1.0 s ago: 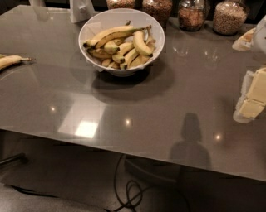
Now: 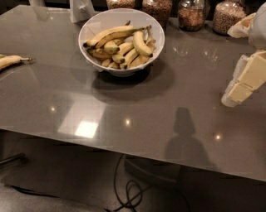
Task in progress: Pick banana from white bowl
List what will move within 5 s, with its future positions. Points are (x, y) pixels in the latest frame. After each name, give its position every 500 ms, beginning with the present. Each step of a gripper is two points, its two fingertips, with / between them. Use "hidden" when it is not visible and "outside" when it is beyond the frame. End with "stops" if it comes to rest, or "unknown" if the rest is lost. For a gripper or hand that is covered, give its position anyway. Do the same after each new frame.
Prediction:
robot gripper with cream fingers: (227, 102)/(230, 33) (197, 76)/(209, 18) (170, 57)/(187, 12) (154, 47)/(174, 9) (153, 47)/(175, 10) (141, 43)/(160, 18) (134, 38)/(151, 23) (133, 35)/(147, 26) (134, 37)/(147, 29) (134, 44)/(147, 35) (135, 49)/(147, 40)

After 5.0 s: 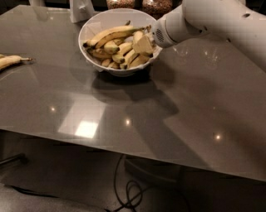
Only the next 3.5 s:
small yellow banana: (141, 44) (141, 44) (140, 43) (141, 41) (145, 37) (151, 36) (155, 39) (155, 43)
robot gripper with cream fingers: (135, 49)/(147, 40) (135, 50)/(146, 41) (136, 50)/(143, 43) (137, 47)/(143, 40) (140, 41)/(146, 35) (145, 41)/(151, 34) (150, 43)/(156, 36) (150, 48)/(157, 40)

